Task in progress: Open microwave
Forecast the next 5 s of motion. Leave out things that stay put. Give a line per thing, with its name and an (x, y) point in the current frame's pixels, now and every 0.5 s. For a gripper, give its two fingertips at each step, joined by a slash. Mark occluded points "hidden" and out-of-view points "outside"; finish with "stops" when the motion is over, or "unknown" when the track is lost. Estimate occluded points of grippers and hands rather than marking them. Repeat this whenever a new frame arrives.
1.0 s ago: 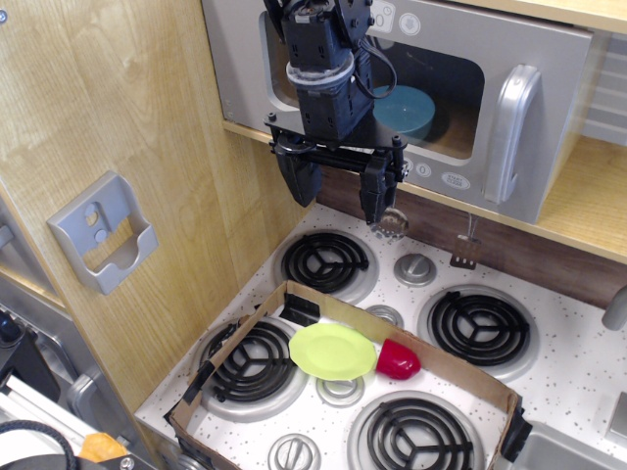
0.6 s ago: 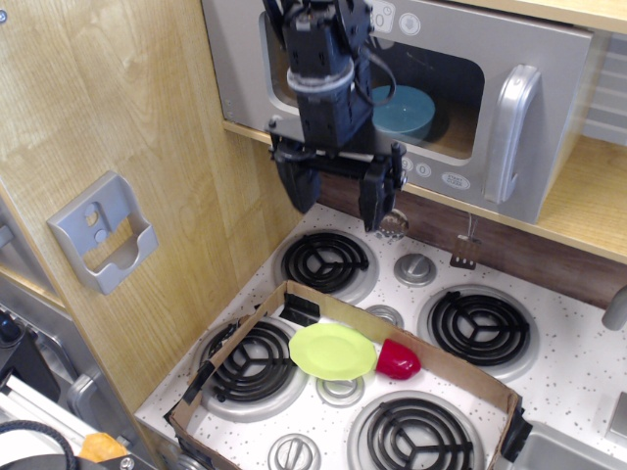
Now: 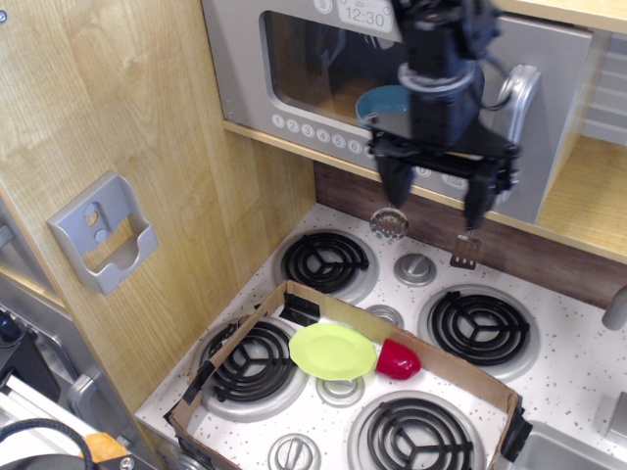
gray microwave door: (392, 90) (392, 90) (392, 90) (391, 91) (388, 95) (376, 109) (368, 116) (360, 122) (361, 122) (361, 122) (344, 134)
black robot gripper: (397, 207)/(472, 229) (432, 179)/(508, 201) (451, 161)/(528, 185) (450, 154)/(522, 175) (466, 169)/(506, 180) (442, 206)/(488, 218) (480, 248)/(549, 263) (518, 290)/(609, 309) (614, 252)/(625, 282) (526, 210)/(603, 240) (448, 220)/(532, 250)

